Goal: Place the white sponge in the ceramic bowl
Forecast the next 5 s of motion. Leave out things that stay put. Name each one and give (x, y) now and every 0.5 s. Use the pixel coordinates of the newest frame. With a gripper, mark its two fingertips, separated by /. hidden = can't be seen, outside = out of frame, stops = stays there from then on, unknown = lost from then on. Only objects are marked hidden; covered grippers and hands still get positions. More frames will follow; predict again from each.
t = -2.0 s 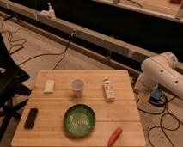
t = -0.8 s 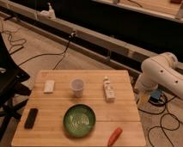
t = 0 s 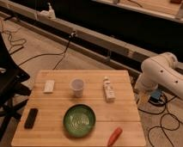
robot's right gripper: (140, 103)/(136, 86) (131, 97)/(124, 81) (103, 94)/(91, 79) (99, 95)/(86, 80) (95, 87)/(82, 74) (78, 79)/(63, 69) (64, 76)/(50, 67) (64, 77)/(50, 67) (63, 78)/(50, 67) (58, 80)/(46, 69) (56, 84)/(44, 75)

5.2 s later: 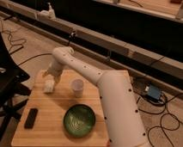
robot's right gripper: (55, 85)/(42, 76) (52, 88)/(40, 80) (53, 88)/(40, 80) (50, 86)/(37, 79) (51, 88)/(38, 81) (53, 88)/(40, 81) stops

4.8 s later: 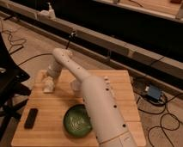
white sponge: (49, 87) (49, 87) (49, 87) (49, 87) (49, 87) (47, 86) (47, 84) (48, 82) (48, 82) (49, 80) (49, 80)
robot's right gripper: (53, 88)/(40, 80) (53, 87)/(40, 80) (55, 87)/(43, 80) (53, 89)/(41, 82) (52, 92)/(43, 87) (48, 90)/(47, 89) (47, 85)/(46, 84) (47, 84)/(46, 84) (48, 83)/(47, 82) stops

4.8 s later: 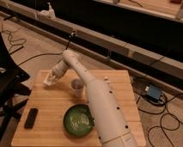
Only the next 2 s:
white sponge: (49, 80) (48, 81) (52, 81) (54, 79) (55, 78)
robot's right gripper: (49, 82)/(48, 81) (48, 83)/(47, 82) (52, 83)/(51, 82) (55, 83)/(54, 82) (54, 81)/(54, 80)

